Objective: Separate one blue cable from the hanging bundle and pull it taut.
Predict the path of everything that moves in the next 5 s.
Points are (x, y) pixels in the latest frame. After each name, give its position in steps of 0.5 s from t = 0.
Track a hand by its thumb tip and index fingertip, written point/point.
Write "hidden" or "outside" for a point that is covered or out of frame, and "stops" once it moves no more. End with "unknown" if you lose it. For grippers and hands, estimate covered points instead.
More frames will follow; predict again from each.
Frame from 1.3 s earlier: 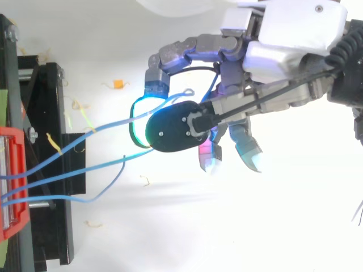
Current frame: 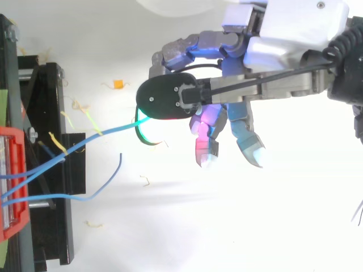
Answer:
blue cable with yellow ties: (95, 136) (98, 140) (106, 160) (108, 170) stops
blue cable: (43, 169) (59, 161) (55, 163) stops
robot hand: (142, 101)/(151, 134) (143, 107)/(154, 135) (137, 135)/(149, 140) (135, 148)/(146, 146) stops

